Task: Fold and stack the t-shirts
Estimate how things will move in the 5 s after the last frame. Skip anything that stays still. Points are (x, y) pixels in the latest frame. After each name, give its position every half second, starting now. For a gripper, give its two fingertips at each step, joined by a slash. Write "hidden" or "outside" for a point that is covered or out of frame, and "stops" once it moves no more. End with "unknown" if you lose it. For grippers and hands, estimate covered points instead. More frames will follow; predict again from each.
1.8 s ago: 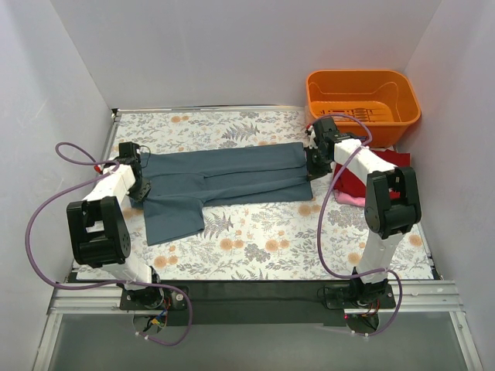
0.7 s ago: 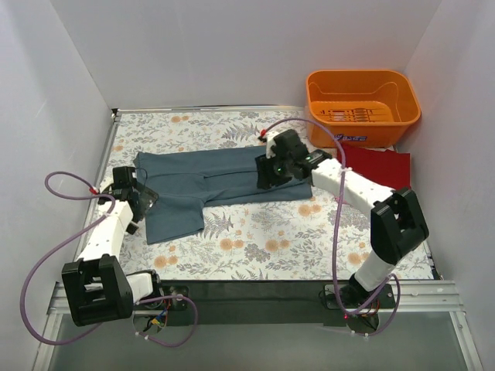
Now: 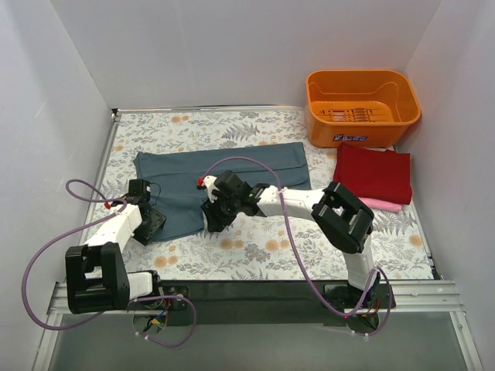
blue-grey t-shirt: (214, 185) (215, 185) (220, 178) stops
robot's left gripper: (157, 239)/(158, 226) (161, 232)/(161, 230) (156, 201)/(156, 200) (161, 167)/(161, 167) (170, 149)/(170, 149) (172, 153)/(172, 152) (161, 168)/(163, 148) (141, 195)/(142, 177) (138, 197)/(142, 179) (141, 198)/(144, 184) (142, 198)/(144, 188)
robot's right gripper: (209, 228)/(215, 222) (200, 228)/(203, 224) (201, 213)/(201, 213) (200, 167)/(200, 167) (211, 163)/(211, 163) (213, 171)/(213, 170) (225, 170)/(233, 165) (274, 181)/(284, 180) (291, 194)/(300, 194) (293, 192)/(302, 193) (294, 192)/(303, 192)

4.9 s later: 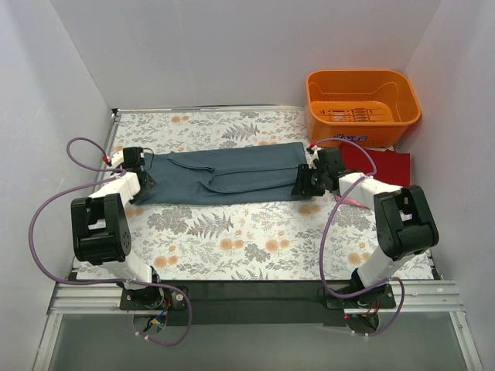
robot's left gripper: (141, 197)/(144, 186) (138, 195)/(138, 195) (133, 206)/(133, 205) (128, 208)/(128, 190) (133, 218)/(133, 209) (129, 220)/(128, 204) (172, 199)/(177, 183) (187, 200)/(193, 186) (201, 189)/(203, 186) (206, 185)/(208, 181) (183, 180)/(186, 169)
robot's right gripper: (293, 192)/(302, 192) (300, 190)/(308, 191) (302, 189)/(310, 191) (303, 183)/(311, 184) (301, 189)/(309, 191) (298, 190)/(306, 191) (235, 183)/(240, 182) (233, 180)/(237, 179) (245, 172)/(250, 171) (257, 173)/(262, 172) (273, 187)/(279, 186)

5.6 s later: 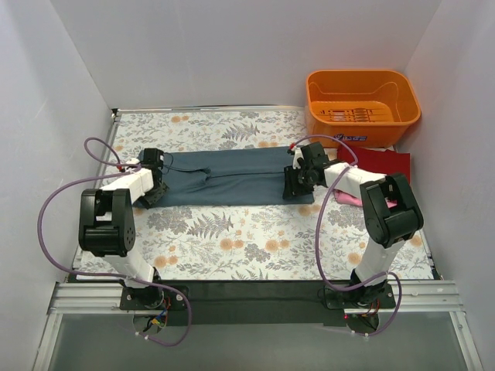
blue-grey t-shirt: (225, 178) (225, 195) (225, 198) (225, 198) (226, 198) (227, 199) (229, 200) (230, 201) (224, 193) (220, 185) (220, 185)
robot's left gripper: (153, 205)/(155, 194) (145, 194)/(148, 181) (152, 177)/(155, 155) (191, 176)/(194, 156) (203, 169)/(205, 151) (212, 167)/(215, 150) (194, 165)/(197, 147) (164, 189)/(167, 174) (164, 173)/(168, 159) (171, 145)/(176, 128) (169, 145)/(174, 125)
robot's right gripper: (284, 197)/(291, 196) (275, 239)/(281, 237) (270, 224)/(282, 218) (280, 219)/(295, 213) (284, 219)/(299, 214) (284, 222)/(299, 218) (280, 223)/(290, 219) (273, 242)/(278, 239) (263, 247)/(268, 244) (230, 244)/(234, 240) (244, 223)/(249, 219)

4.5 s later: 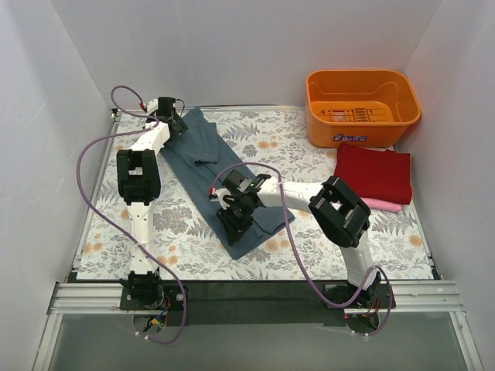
robot's left gripper: (171, 145)/(176, 128) (169, 145)/(174, 125) (193, 195)/(201, 173) (191, 222)/(198, 200) (193, 211)/(201, 190) (198, 193)/(208, 176) (196, 179)/(206, 163) (213, 209)/(224, 188) (229, 238)/(235, 227) (235, 238)/(237, 233) (237, 234)/(238, 232)
robot's right gripper: (230, 244)/(234, 240) (244, 223)/(250, 219) (263, 224)/(268, 221) (249, 249)/(253, 246) (255, 232)/(260, 229) (256, 241)/(260, 239) (242, 241)/(245, 238) (263, 218)/(275, 213) (273, 214)/(286, 211) stops

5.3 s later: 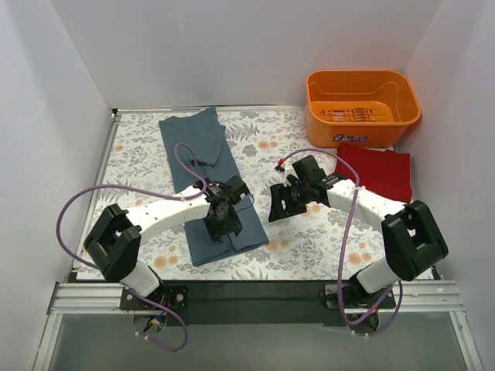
blue-grey t-shirt: (211, 188) (211, 188) (211, 188) (211, 188) (212, 189) (212, 191) (209, 182) (206, 174) stops
robot's left gripper: (227, 240)/(232, 231) (191, 263)/(198, 249) (192, 263)/(198, 251) (200, 257)/(202, 253) (202, 255)/(202, 254) (208, 269)/(209, 269) (191, 218)/(191, 217) (179, 191)/(179, 191) (179, 189)/(179, 188) stops
robot's right gripper: (270, 218)/(281, 216) (264, 232)/(273, 229) (260, 236)/(269, 234) (258, 239)/(266, 237) (264, 238)/(264, 238) (275, 243)/(275, 243) (248, 186)/(248, 186) (239, 166)/(239, 166) stops

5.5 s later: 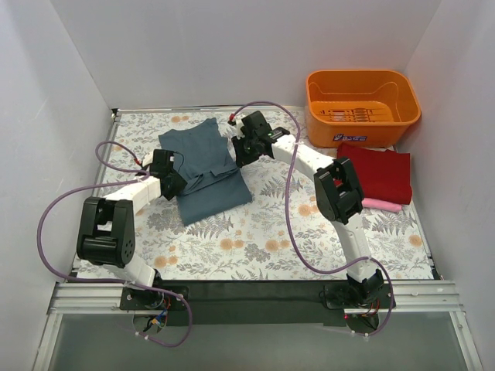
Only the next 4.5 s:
robot's left gripper: (179, 191)/(181, 183) (175, 187)/(177, 170) (178, 205)/(182, 184) (183, 209)/(188, 191) (194, 201)/(198, 192) (191, 187)/(194, 180) (185, 167)/(188, 158) (186, 173)/(188, 162) (199, 217)/(199, 214) (197, 215)/(197, 212)
robot's right gripper: (237, 163)/(240, 161) (236, 170)/(241, 167) (226, 180)/(228, 179) (219, 146)/(224, 145) (244, 156)/(249, 155) (254, 175)/(260, 173) (252, 180)/(257, 178) (231, 198)/(234, 197) (210, 204)/(210, 204) (223, 207)/(223, 207)

